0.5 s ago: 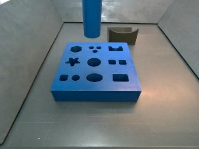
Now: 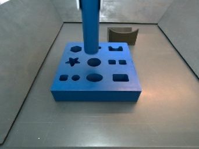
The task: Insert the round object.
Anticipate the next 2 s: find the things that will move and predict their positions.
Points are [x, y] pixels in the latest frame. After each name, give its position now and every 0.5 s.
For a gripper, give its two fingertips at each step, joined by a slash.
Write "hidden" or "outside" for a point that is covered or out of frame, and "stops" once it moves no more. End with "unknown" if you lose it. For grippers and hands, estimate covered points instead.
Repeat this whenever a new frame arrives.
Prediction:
blue cylindrical peg: [91, 23] [94, 34] [94, 39] [94, 47] [94, 54]
robot gripper: [78, 9]/[101, 9] [83, 23]/[104, 24] [83, 29]/[104, 30] [84, 38]/[104, 39] [85, 45]/[103, 45]

